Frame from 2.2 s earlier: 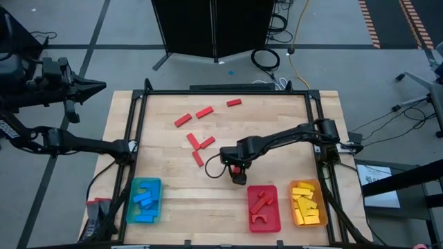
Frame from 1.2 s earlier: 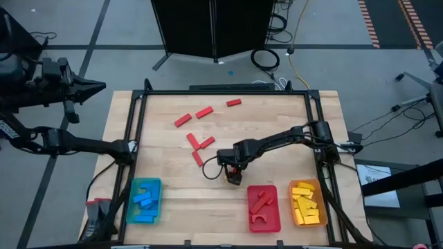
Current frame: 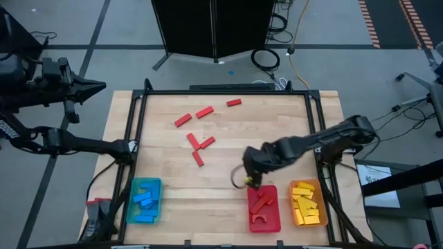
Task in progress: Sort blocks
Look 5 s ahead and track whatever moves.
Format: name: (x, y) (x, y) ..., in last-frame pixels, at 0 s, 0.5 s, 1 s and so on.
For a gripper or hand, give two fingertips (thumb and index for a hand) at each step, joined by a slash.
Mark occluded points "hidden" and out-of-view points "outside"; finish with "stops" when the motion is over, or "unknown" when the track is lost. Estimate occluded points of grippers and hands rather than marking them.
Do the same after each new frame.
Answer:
red rectangular block: (254, 184) hidden hidden hidden (271, 212) stops
hand on the right: outside outside outside outside outside (262, 247)/(269, 241) (249, 246)/(256, 237) outside outside (248, 239)/(255, 224) (246, 240)/(253, 227)
robot's right gripper: (248, 175)/(254, 164) (260, 198)/(266, 187) (267, 218)/(270, 204) (270, 207)/(271, 190) (249, 118)/(256, 102) (229, 90)/(239, 82) (228, 101)/(238, 93) (226, 98)/(239, 95) (227, 108)/(235, 98) (236, 105)/(238, 93) (238, 109)/(238, 97)

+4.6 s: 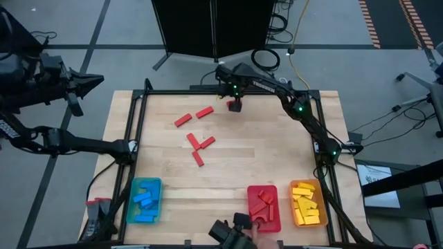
hand on the right: (248, 239)/(255, 224) (246, 241)/(252, 228) (244, 242)/(249, 232) outside (235, 240)/(246, 237) (248, 245)/(260, 241) (259, 246)/(271, 239) outside outside outside outside
robot's left gripper: (106, 77)/(107, 78) (106, 77)/(107, 78) (106, 77)/(107, 78) (106, 77)/(107, 78) (106, 78)/(107, 79) (107, 78)/(107, 79) (200, 93)/(200, 94) (253, 86)/(253, 86) (254, 87)/(254, 87) (247, 102)/(247, 102) (242, 99)/(242, 99)
robot's right gripper: (235, 107)/(238, 94) (238, 109)/(238, 96) (236, 106)/(236, 106) (204, 88)/(204, 88) (239, 86)/(239, 86) (240, 96)/(240, 96) (256, 62)/(256, 62) (308, 59)/(308, 59) (295, 65)/(295, 65) (293, 66)/(293, 66) (289, 72)/(289, 72)

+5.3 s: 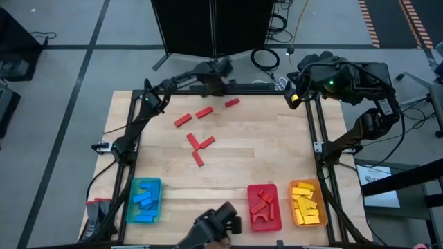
red rectangular block: (232, 102) (232, 102) (232, 102) (232, 106) (233, 122) (233, 122) (233, 122) (233, 122) (233, 124) (233, 127) (233, 128)
red rectangular block: (204, 112) (204, 112) (204, 112) (198, 118) (166, 146) (145, 172) stops
robot's left gripper: (226, 96)/(226, 96) (220, 93)/(220, 93) (234, 91)/(234, 91) (228, 101)/(228, 101) (201, 108)/(201, 108) (211, 95)/(211, 95) (168, 79)/(168, 79) (161, 87)/(161, 88) (167, 101)/(168, 101) (166, 102)/(166, 103) (166, 106)/(167, 107)
robot's right gripper: (287, 76)/(287, 76) (286, 76)/(286, 76) (286, 76)/(286, 76) (287, 77)/(287, 77) (287, 77)/(287, 77) (265, 80)/(265, 80) (234, 106)/(236, 102) (228, 120)/(237, 111) (226, 127)/(235, 120) (227, 133)/(234, 128) (228, 131)/(230, 129)

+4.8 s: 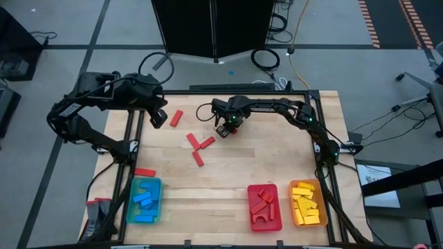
red rectangular block: (233, 128) hidden (266, 188) (266, 192) (265, 198) (265, 198) (266, 196) (266, 197) (264, 201) (262, 208) (261, 210)
red rectangular block: (145, 172) (145, 172) (145, 172) hidden hidden hidden hidden hidden hidden (183, 166) (183, 165)
robot's left gripper: (166, 102)/(166, 103) (159, 121)/(159, 121) (153, 147)/(153, 147) (141, 162)/(141, 162) (147, 171)/(147, 171) (144, 172)/(144, 172) (145, 170)/(145, 170) (177, 165)/(177, 165) (192, 153)/(192, 153) (191, 155)/(191, 156) (187, 131)/(189, 132)
robot's right gripper: (231, 132)/(233, 130) (232, 130)/(234, 127) (266, 166)/(268, 162) (266, 187)/(267, 183) (268, 186)/(270, 182) (268, 186)/(269, 183) (271, 185)/(272, 181) (270, 183)/(271, 179) (264, 193)/(265, 190) (260, 204)/(264, 192) (260, 196)/(264, 183)

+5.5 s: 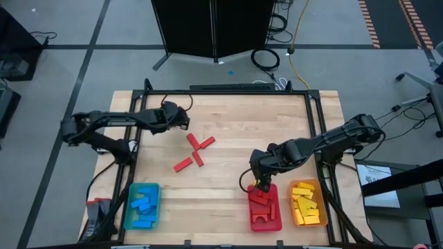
red rectangular block: hidden hidden (186, 140) (188, 154) stops
red rectangular block: (193, 141) (193, 141) (195, 146) (200, 159) (203, 164) stops
red rectangular block: (198, 158) (198, 158) (198, 161) (196, 167) stops
robot's left gripper: (174, 115)/(174, 115) (176, 115)/(176, 115) (191, 135)/(191, 135) (214, 158)/(214, 158) (203, 141)/(203, 141) (174, 129)/(174, 129) (173, 132)/(173, 132) (171, 131)/(171, 131) (171, 128)/(171, 128) stops
robot's right gripper: (257, 177)/(262, 167) (260, 175)/(264, 166) (258, 175)/(262, 166) (241, 166)/(245, 156) (229, 134)/(235, 128) (217, 150)/(218, 139) (219, 153)/(215, 140) (217, 150)/(210, 138) (212, 152)/(203, 141) (214, 154)/(209, 147) (214, 152)/(214, 152)

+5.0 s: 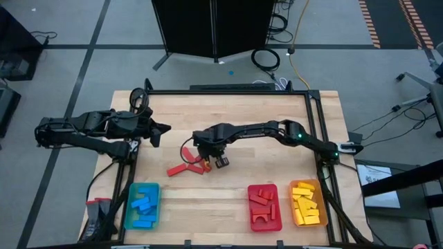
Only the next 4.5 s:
red rectangular block: hidden (218, 145) (218, 145) (219, 145) (226, 148) hidden hidden hidden (268, 199) (268, 199)
robot's left gripper: (171, 127)/(171, 127) (171, 128)/(171, 128) (170, 129)/(170, 129) (170, 130)/(170, 131) (169, 129)/(170, 129) (154, 120)/(154, 120) (151, 121)/(151, 121) (155, 125)/(155, 125) (165, 134)/(165, 134) (170, 140)/(170, 140)
robot's right gripper: (214, 152)/(214, 152) (207, 143)/(210, 138) (211, 142)/(219, 134) (214, 147)/(223, 140) (221, 149)/(223, 146) (244, 156)/(246, 153) (264, 194)/(265, 190) (268, 204)/(269, 199) (262, 199)/(264, 184) (215, 157)/(223, 148)

